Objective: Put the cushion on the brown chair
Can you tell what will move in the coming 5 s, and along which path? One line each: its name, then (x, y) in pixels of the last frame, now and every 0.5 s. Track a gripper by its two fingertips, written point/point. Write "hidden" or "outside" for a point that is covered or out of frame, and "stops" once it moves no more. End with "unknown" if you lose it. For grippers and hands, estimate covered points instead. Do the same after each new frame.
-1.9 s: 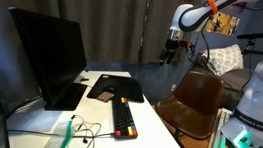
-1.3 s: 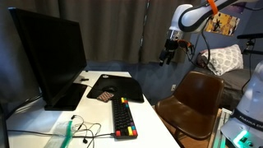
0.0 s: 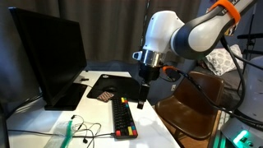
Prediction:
round tree-stump print cushion: hidden hidden hidden hidden hidden hidden hidden (145, 145) (145, 144) (130, 134) (118, 125)
gripper: (141, 98)/(139, 107) (147, 121)/(154, 135) (146, 140)/outside outside outside outside outside (144, 141)/(145, 143) (146, 138)/(147, 139) (135, 110)/(135, 111) (144, 91)/(143, 91)

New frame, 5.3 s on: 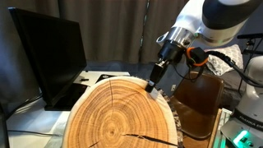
round tree-stump print cushion: (122, 123) (120, 118) (114, 81) (123, 58) (129, 53) (135, 59) (148, 65) (160, 71) (172, 80) (181, 87) (183, 88)
gripper: (148, 90)/(148, 90) (146, 87)/(146, 87) (147, 58)/(146, 57) (153, 44)/(152, 43) (155, 48)/(154, 46) (156, 48)/(155, 47) (166, 54)/(165, 53) (174, 66)/(174, 65) (188, 79)/(188, 78) (192, 83)/(191, 82) (192, 84)/(192, 83)

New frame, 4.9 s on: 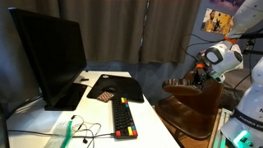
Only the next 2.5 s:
round tree-stump print cushion: (182, 87) (190, 90) (189, 104) (187, 113) stops
gripper: (192, 84)/(191, 83) (197, 86)/(197, 86) (196, 90)/(196, 88) (192, 96)/(190, 89) (206, 95)/(198, 87) (213, 88)/(202, 82)

